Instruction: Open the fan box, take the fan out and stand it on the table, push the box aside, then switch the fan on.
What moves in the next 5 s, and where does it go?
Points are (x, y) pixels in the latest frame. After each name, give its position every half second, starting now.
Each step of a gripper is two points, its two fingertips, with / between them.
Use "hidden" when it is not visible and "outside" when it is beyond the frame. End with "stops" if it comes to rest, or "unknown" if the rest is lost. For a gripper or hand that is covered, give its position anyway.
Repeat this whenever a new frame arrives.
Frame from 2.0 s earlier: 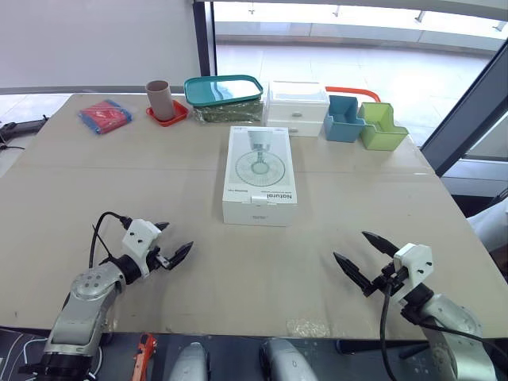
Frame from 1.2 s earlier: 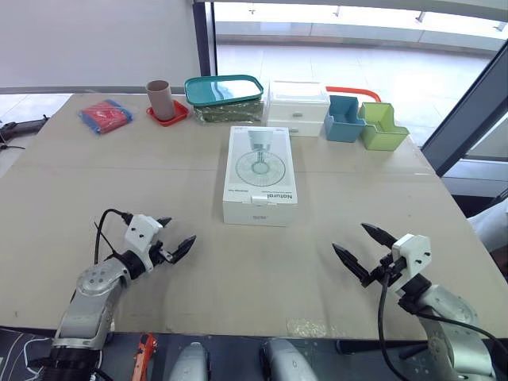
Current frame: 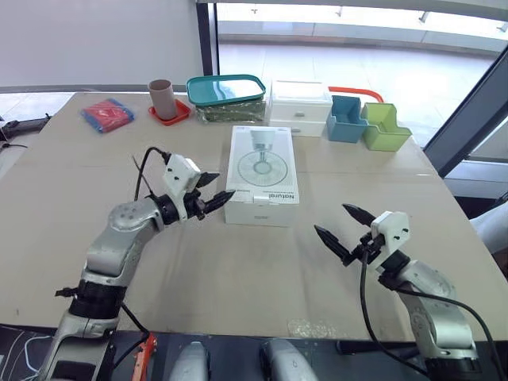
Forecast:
left gripper: (220, 174)/(236, 190) (240, 187)/(242, 188) (245, 189)/(247, 190) (249, 189)/(251, 191) (252, 190)/(253, 192) (256, 193)/(257, 195) (254, 192)/(255, 194) (252, 190)/(252, 193) (248, 189)/(249, 191) (244, 186)/(245, 187) (240, 183)/(240, 184)
right gripper: (341, 204)/(314, 225) (336, 200)/(308, 221) (297, 173)/(275, 205) (275, 171)/(258, 205) (271, 168)/(256, 202) (286, 139)/(265, 173) (292, 152)/(271, 184) (286, 176)/(271, 210) (283, 197)/(271, 230) (283, 211)/(273, 245) (283, 225)/(275, 260)

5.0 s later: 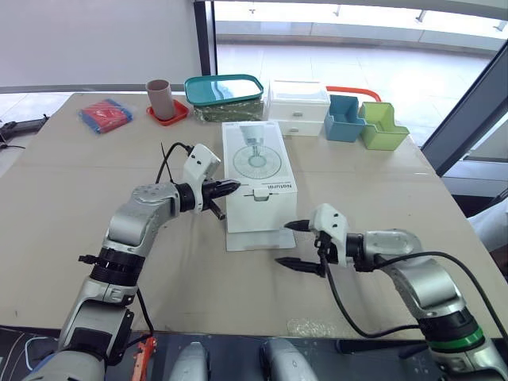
left gripper: (240, 183)/(240, 184) (240, 184)/(241, 185) (240, 185)/(242, 187) (239, 185)/(239, 187) (232, 179)/(233, 182) (227, 167)/(228, 170) (223, 154)/(225, 157) (226, 155)/(227, 157) (233, 164)/(234, 167) (240, 174)/(241, 176) (241, 175)/(242, 177)
right gripper: (283, 225)/(275, 260) (289, 223)/(277, 252) (295, 221)/(279, 244) (291, 218)/(274, 242) (282, 219)/(277, 226) (280, 199)/(278, 202) (281, 175)/(279, 177) (275, 175)/(274, 177) (266, 191)/(265, 193) (257, 207)/(256, 210) (287, 219)/(285, 221)

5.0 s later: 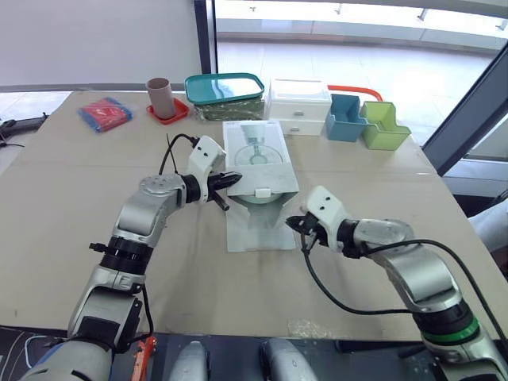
left gripper: (241, 175)/(242, 177) (241, 175)/(242, 178) (244, 176)/(245, 179) (244, 177)/(245, 179) (245, 178)/(246, 180) (247, 179)/(248, 181) stops
right gripper: (287, 219)/(285, 221) (271, 221)/(269, 223) (264, 205)/(262, 207) (282, 213)/(281, 216) (292, 210)/(290, 212) (296, 198)/(294, 200) (297, 188)/(296, 191) (292, 189)/(291, 191) (287, 190)/(286, 192) stops

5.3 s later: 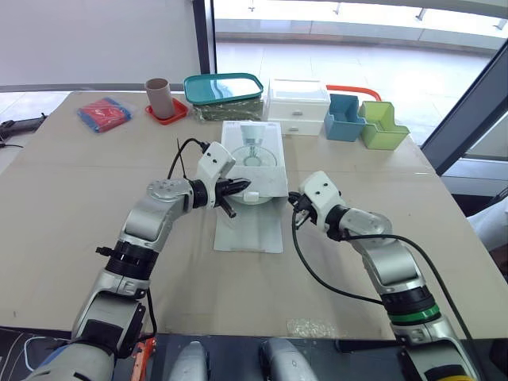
left gripper: (250, 180)/(251, 183) (250, 180)/(251, 183) (251, 180)/(252, 183) (249, 181)/(250, 183) (241, 171)/(242, 174) (245, 186)/(245, 188) (236, 202)/(237, 204) (219, 195)/(220, 197) (208, 191)/(209, 193) (201, 185)/(203, 188) (205, 183)/(206, 185)
right gripper: (288, 194)/(287, 196) (318, 185)/(317, 187) (296, 170)/(295, 172) (271, 172)/(270, 174) (269, 178)/(268, 180) stops

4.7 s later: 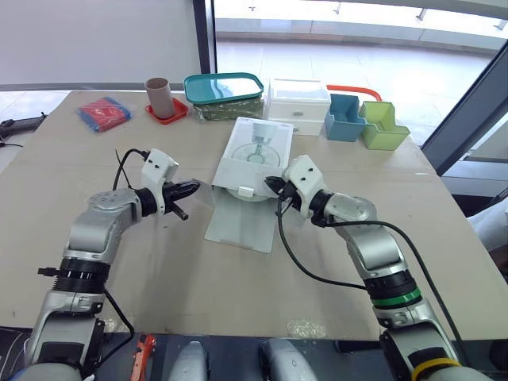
left gripper: (199, 183)/(201, 185) (209, 183)/(210, 185) (212, 183)/(213, 186) (211, 182)/(213, 185) (212, 185)/(214, 188) (221, 201)/(223, 202) (231, 210)/(233, 211) (240, 203)/(242, 200) (242, 203)/(244, 199) (244, 202)/(246, 197) (245, 202)/(248, 196)

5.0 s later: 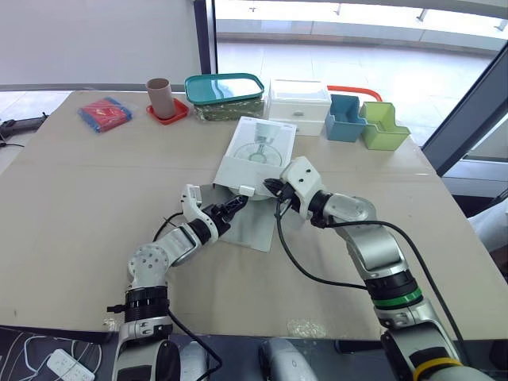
mint green desk fan: (256, 170) (257, 169) (260, 168) (262, 167) (257, 173) (250, 190) (245, 201) (244, 199) stops
left gripper: (245, 202)/(248, 196) (245, 198)/(248, 190) (247, 195)/(251, 187) (249, 191)/(252, 185) (244, 195)/(247, 190) (232, 216)/(234, 213) (225, 232)/(228, 228) (216, 228)/(220, 222) (204, 218)/(208, 211) (203, 210)/(207, 202) (203, 206)/(207, 197)

